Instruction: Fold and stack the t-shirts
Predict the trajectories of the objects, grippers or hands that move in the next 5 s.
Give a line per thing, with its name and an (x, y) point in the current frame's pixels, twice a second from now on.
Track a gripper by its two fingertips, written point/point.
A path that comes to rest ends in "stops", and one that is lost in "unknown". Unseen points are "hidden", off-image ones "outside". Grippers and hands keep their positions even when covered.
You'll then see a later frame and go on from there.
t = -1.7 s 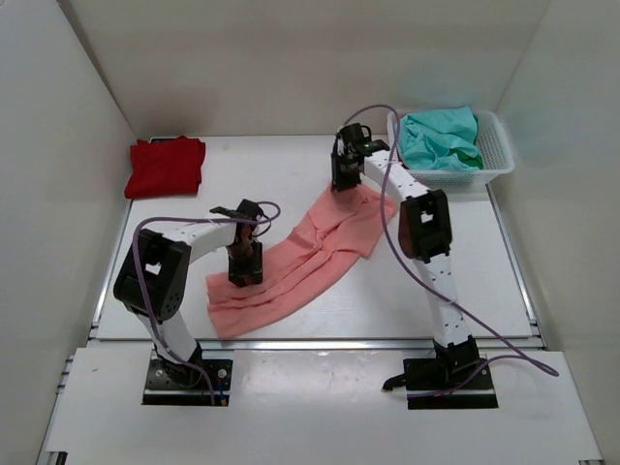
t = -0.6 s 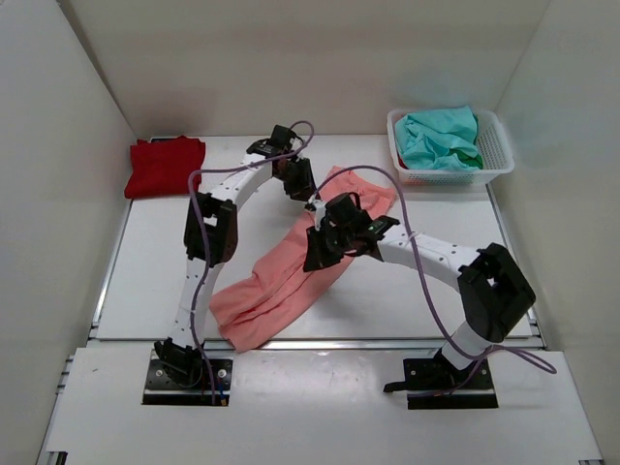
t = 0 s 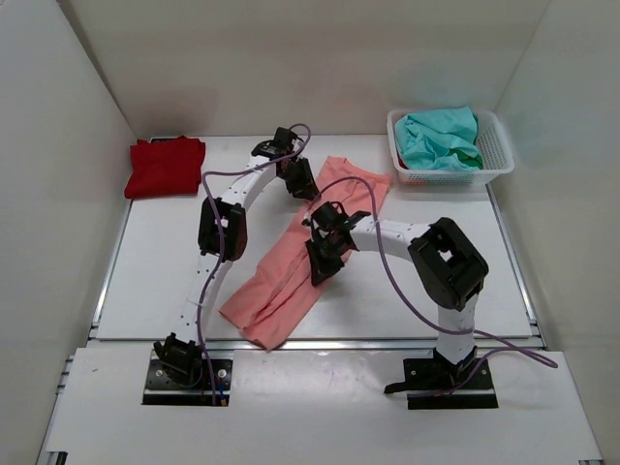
pink t-shirt: (303, 252) (311, 243) (316, 237) stops
robot's left gripper: (313, 199)/(318, 196) (280, 176)/(283, 173) (280, 169)/(288, 163) (272, 272)/(286, 268) (277, 299)/(293, 296) (287, 317)/(290, 317) (281, 319)/(281, 319) (274, 322)/(284, 322) (276, 312)/(290, 310) (266, 334)/(283, 331) (284, 322)/(284, 322)
robot's right gripper: (314, 282)/(316, 282) (335, 263)/(337, 262) (345, 249)/(348, 247) (350, 303)/(355, 302) (332, 313)/(340, 313) (334, 326)/(337, 326) (342, 323)/(344, 323) (347, 324)/(354, 323) (345, 311)/(351, 310) (347, 325)/(358, 325) (349, 333)/(351, 333)

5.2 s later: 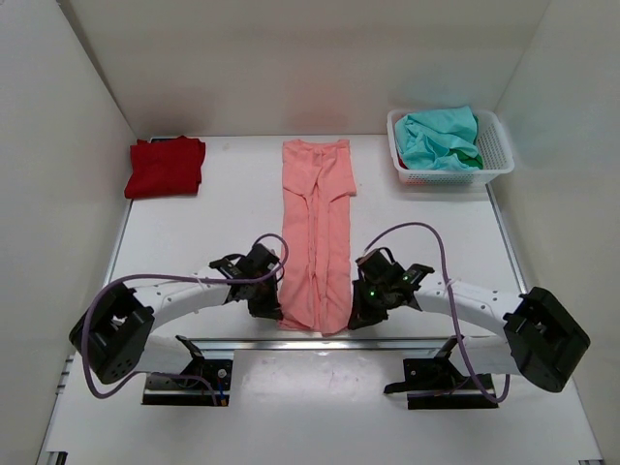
pink t-shirt: (316, 237) (316, 212) (316, 205) (316, 200) (316, 200) (316, 200) (316, 200) (317, 202) (305, 235) (303, 238) (302, 239)
robot's left gripper: (281, 316)/(281, 316) (283, 255)/(283, 255) (284, 220)/(284, 220) (272, 199)/(284, 193) (273, 256)/(288, 250) (278, 247)/(290, 239) (283, 253)/(294, 244) (288, 253)/(288, 253) (277, 291)/(277, 291) (273, 296)/(273, 296) (272, 297)/(272, 297)
robot's right gripper: (349, 326)/(352, 326) (345, 270)/(348, 270) (348, 225)/(351, 225) (351, 204)/(360, 205) (347, 255)/(358, 259) (334, 250)/(345, 257) (333, 250)/(347, 260) (345, 261)/(347, 263) (354, 312)/(362, 317) (334, 303)/(346, 310) (328, 305)/(335, 308)

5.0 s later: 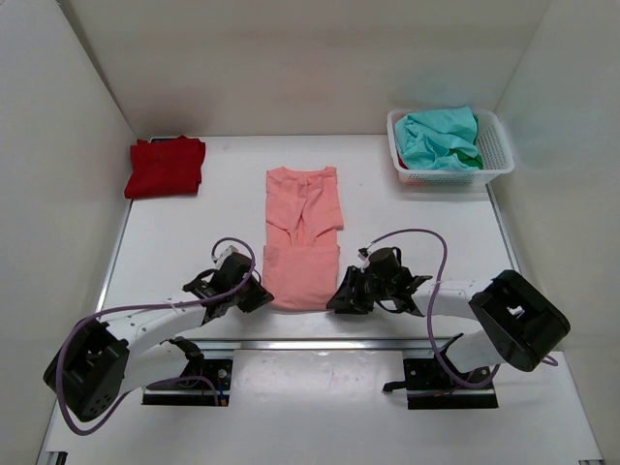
pink t-shirt: (302, 239) (300, 240) (299, 241) (302, 245) (306, 225) (303, 209) (302, 194) stops
robot's left gripper: (272, 297)/(272, 297) (269, 297)/(269, 297) (267, 299)/(267, 299) (265, 301)/(265, 301) (267, 259)/(267, 259) (272, 186)/(272, 186) (271, 151)/(279, 139) (258, 198)/(269, 186) (248, 191)/(260, 179) (256, 177)/(264, 168) (267, 189)/(273, 185)
robot's right gripper: (327, 305)/(335, 308) (334, 304)/(335, 305) (328, 303)/(338, 303) (331, 310)/(333, 309) (338, 272)/(340, 272) (334, 195)/(336, 195) (343, 153)/(350, 155) (337, 177)/(342, 178) (333, 191)/(339, 192) (334, 194)/(342, 195) (334, 200)/(337, 200)

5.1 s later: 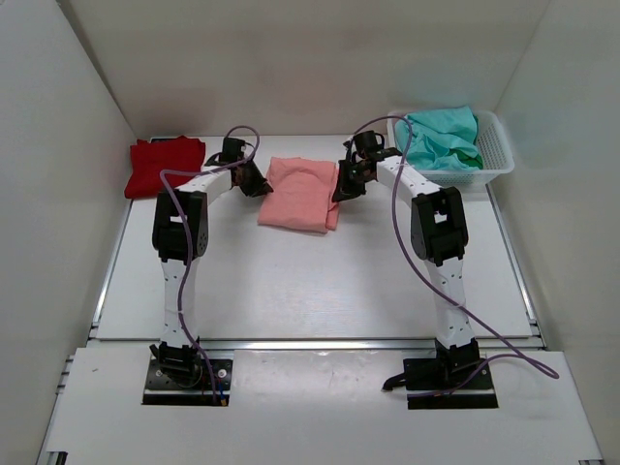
pink t-shirt: (301, 195) (301, 204) (300, 205) (303, 206) (320, 213) (320, 213) (325, 213) (321, 211) (302, 210) (250, 186) (218, 163)
robot's left gripper: (270, 191)/(271, 191) (271, 195)/(279, 188) (252, 170)/(260, 164) (275, 197)/(281, 193) (275, 211)/(286, 202) (273, 214)/(288, 203) (284, 212)/(302, 203) (302, 209)/(304, 209) (276, 202)/(276, 202) (230, 165)/(231, 165) (191, 141)/(192, 141)
robot's right gripper: (333, 200)/(335, 201) (332, 221)/(334, 222) (330, 218)/(332, 219) (334, 217)/(336, 217) (343, 200)/(356, 203) (347, 208)/(363, 211) (350, 210)/(366, 213) (378, 189)/(394, 195) (392, 182)/(409, 188) (385, 184)/(402, 189) (368, 195)/(385, 198)

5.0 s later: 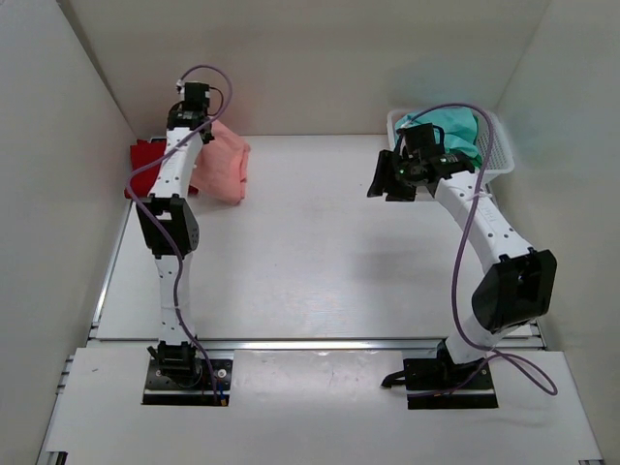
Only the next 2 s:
pink t-shirt: (218, 163) (177, 153) (172, 160) (168, 163) (168, 163)
robot's left gripper: (194, 142)/(195, 142) (146, 135)/(147, 135) (136, 151)/(137, 150) (129, 160)/(152, 146) (224, 202)/(254, 199)
robot's right gripper: (369, 194)/(386, 198) (355, 194)/(372, 196) (352, 191)/(369, 193) (356, 202)/(373, 204) (401, 214)/(419, 219)

